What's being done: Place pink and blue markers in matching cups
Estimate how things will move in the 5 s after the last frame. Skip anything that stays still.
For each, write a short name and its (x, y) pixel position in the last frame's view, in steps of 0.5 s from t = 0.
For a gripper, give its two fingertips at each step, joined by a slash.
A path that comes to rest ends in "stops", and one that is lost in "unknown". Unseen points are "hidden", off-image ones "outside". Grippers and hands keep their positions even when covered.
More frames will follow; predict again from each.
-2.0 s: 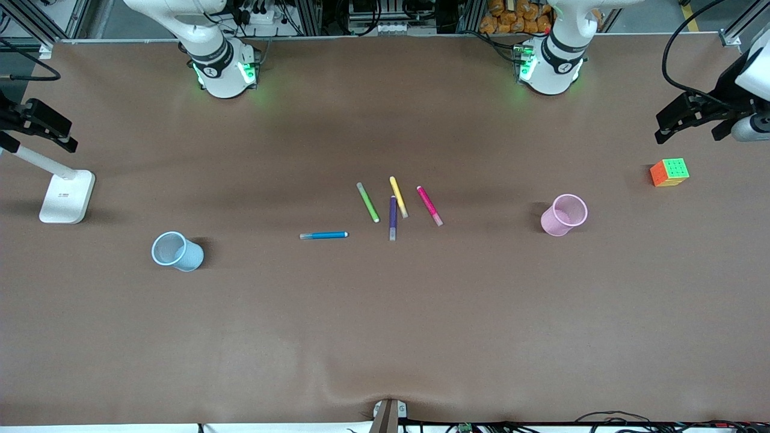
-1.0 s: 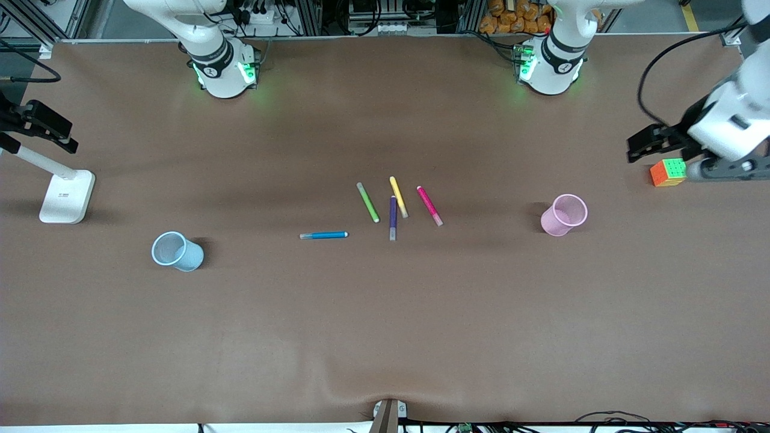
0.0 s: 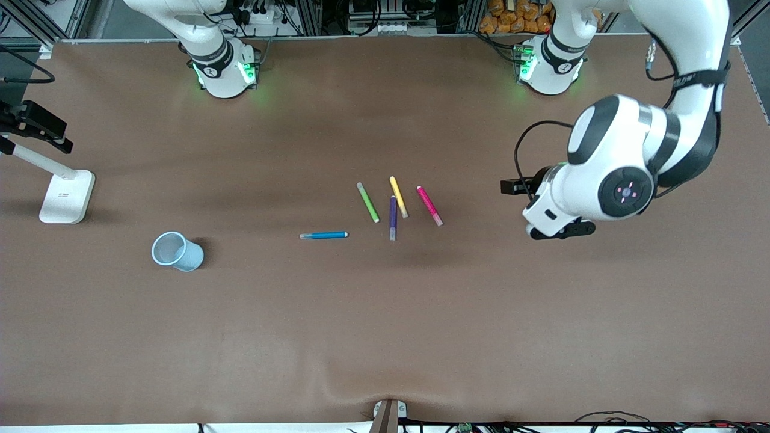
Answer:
pink marker: (430, 206) (430, 206) (430, 206) (430, 206) (430, 206) (430, 206) (430, 206) (430, 206) (431, 208) (440, 222) (487, 216)
robot's left gripper: (509, 185)/(547, 181) (466, 197)/(499, 189) (432, 209)/(461, 196) (418, 212)/(444, 196) (416, 212)/(439, 193) (424, 217)/(445, 198) (426, 218)/(443, 202) (426, 218)/(439, 206) (431, 212)/(436, 208) (439, 231)/(444, 226) (492, 224)/(498, 220)
robot's right gripper: (15, 150)/(69, 149) (16, 151)/(70, 150) (18, 152)/(71, 151) (18, 152)/(72, 151) (18, 152)/(72, 151) (18, 153)/(72, 151) (19, 153)/(72, 151) (22, 154)/(75, 152) (82, 181)/(131, 174) (157, 207)/(200, 195) (233, 219)/(270, 202)

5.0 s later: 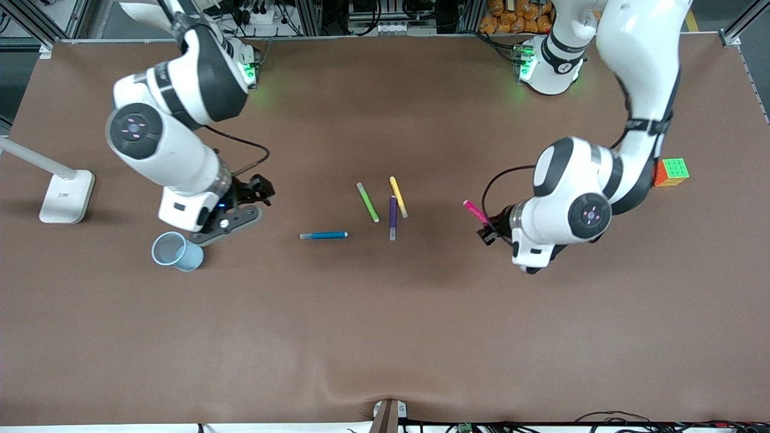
pink marker: (482, 218) (537, 200) (576, 202) (603, 205) (595, 205) (586, 204) (586, 205) (579, 209) (573, 212) (568, 214) (565, 215)
robot's left gripper: (487, 226)/(493, 221) (539, 209)/(547, 204) (592, 207)/(600, 203) (609, 211)/(617, 208) (594, 211)/(602, 209) (587, 210)/(595, 208) (586, 209)/(593, 208) (579, 214)/(587, 212) (572, 218)/(585, 215) (578, 229)/(610, 219) (601, 224)/(639, 213)
robot's right gripper: (229, 220)/(267, 203) (278, 220)/(309, 196) (320, 220)/(340, 192) (329, 235)/(341, 206) (331, 237)/(341, 209) (328, 244)/(336, 216) (329, 244)/(336, 218) (329, 241)/(331, 233) (302, 238)/(305, 231) (257, 228)/(261, 220) (199, 236)/(204, 229)

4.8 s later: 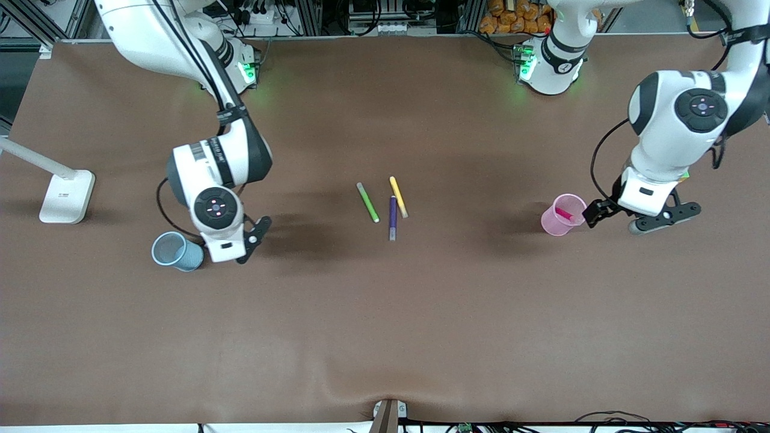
blue marker: hidden hidden (142, 238) (147, 241) (153, 244) (158, 247) hidden (173, 250) stops
robot's left gripper: (593, 226)/(628, 214) (598, 218)/(636, 209) (608, 190)/(652, 184) (621, 172)/(669, 167) (644, 152)/(695, 147) (640, 147)/(692, 143) (645, 147)/(698, 145) (646, 148)/(698, 145) (648, 148)/(702, 146) (650, 149)/(704, 147) (658, 147)/(713, 145)
robot's right gripper: (220, 231)/(225, 223) (168, 241)/(173, 233) (151, 245)/(156, 237) (157, 248)/(160, 239) (158, 250)/(162, 242) (159, 252)/(164, 241) (147, 256)/(157, 237) (117, 249)/(143, 217) (70, 236)/(113, 210) (51, 216)/(100, 194) (44, 193)/(97, 184)

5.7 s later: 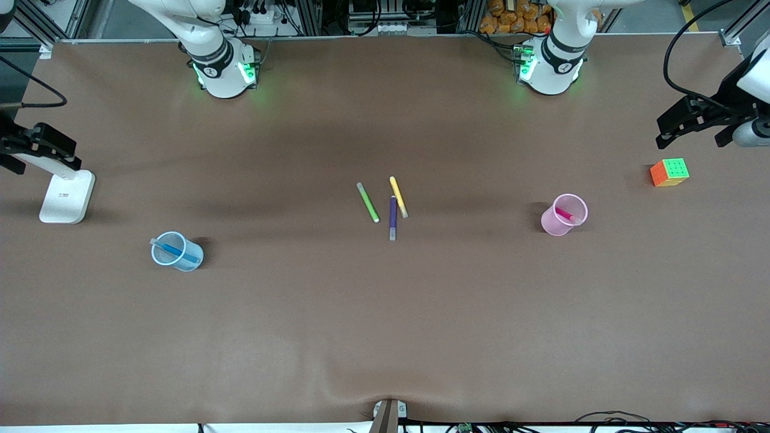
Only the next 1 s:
robot's left gripper: (663, 146)/(719, 144) (669, 136)/(724, 133) (662, 131)/(718, 129)
robot's right gripper: (25, 169)/(77, 166) (12, 149)/(67, 146) (26, 146)/(75, 144)

